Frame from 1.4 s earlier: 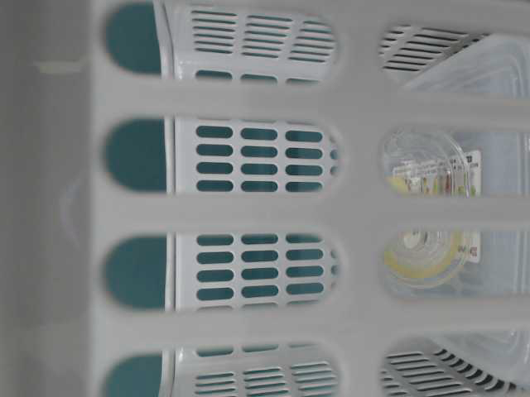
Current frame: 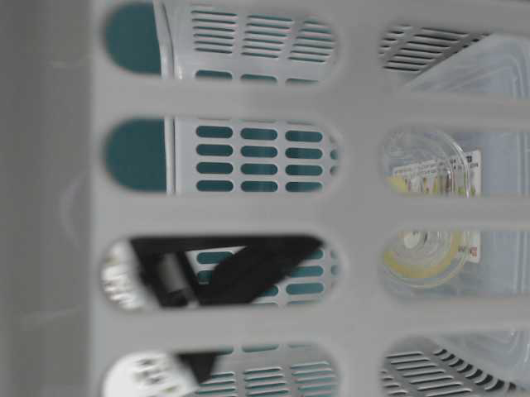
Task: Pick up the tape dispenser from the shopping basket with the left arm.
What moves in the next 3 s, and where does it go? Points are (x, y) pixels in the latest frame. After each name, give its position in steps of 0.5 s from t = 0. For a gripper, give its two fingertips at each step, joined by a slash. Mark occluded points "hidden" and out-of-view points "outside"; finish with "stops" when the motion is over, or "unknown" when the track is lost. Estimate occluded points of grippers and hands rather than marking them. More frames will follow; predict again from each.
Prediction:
clear tape dispenser with yellow tape: (422, 207) (416, 207) (181, 207) hidden (132, 199) (135, 199) (141, 200)
black robot gripper: (326, 230)/(305, 220) (447, 246)/(424, 222) (187, 233)/(182, 217) outside (159, 238)/(149, 223) (162, 238)/(152, 223) (168, 240)/(158, 225)

